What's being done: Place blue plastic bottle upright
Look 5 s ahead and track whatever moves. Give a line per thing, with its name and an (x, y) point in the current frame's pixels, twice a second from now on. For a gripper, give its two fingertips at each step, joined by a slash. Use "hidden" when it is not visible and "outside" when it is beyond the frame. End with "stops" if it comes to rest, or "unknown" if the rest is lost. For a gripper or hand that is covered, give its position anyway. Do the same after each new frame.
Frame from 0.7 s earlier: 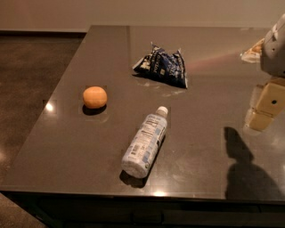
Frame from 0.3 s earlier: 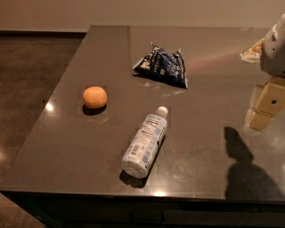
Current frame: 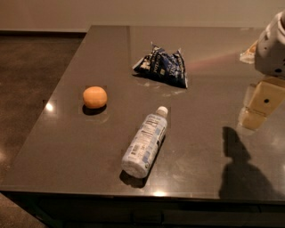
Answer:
blue-labeled plastic bottle: (145, 142) (145, 142) (145, 142) (145, 142) (145, 142) (145, 142) (145, 142) (145, 142) (150, 144) (157, 143) (159, 128)
robot gripper: (243, 131)/(241, 58) (216, 132)/(233, 63) (186, 131)/(221, 70) (157, 128)/(212, 82) (139, 122)/(208, 102) (126, 124)/(196, 109) (118, 127)/(189, 116) (121, 131)/(185, 122) (134, 132)/(177, 126) (141, 130)/(169, 124) (139, 118)/(165, 109)

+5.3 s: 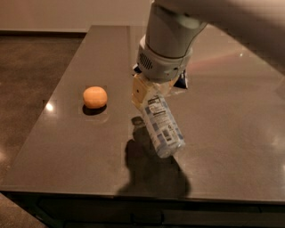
blue-labeled plastic bottle: (160, 117) (170, 105) (179, 94) (182, 81) (176, 75) (175, 76) (178, 80) (185, 84) (191, 88) (194, 91) (195, 93)
robot gripper: (138, 108)/(162, 97) (147, 94)/(162, 79) (162, 84)/(172, 69) (172, 73)/(185, 58) (169, 71)/(186, 50) (168, 78)/(184, 50) (171, 88)/(184, 55) (181, 93)/(193, 63) (185, 95)/(199, 67) (187, 95)/(206, 69) (185, 101)/(214, 67)

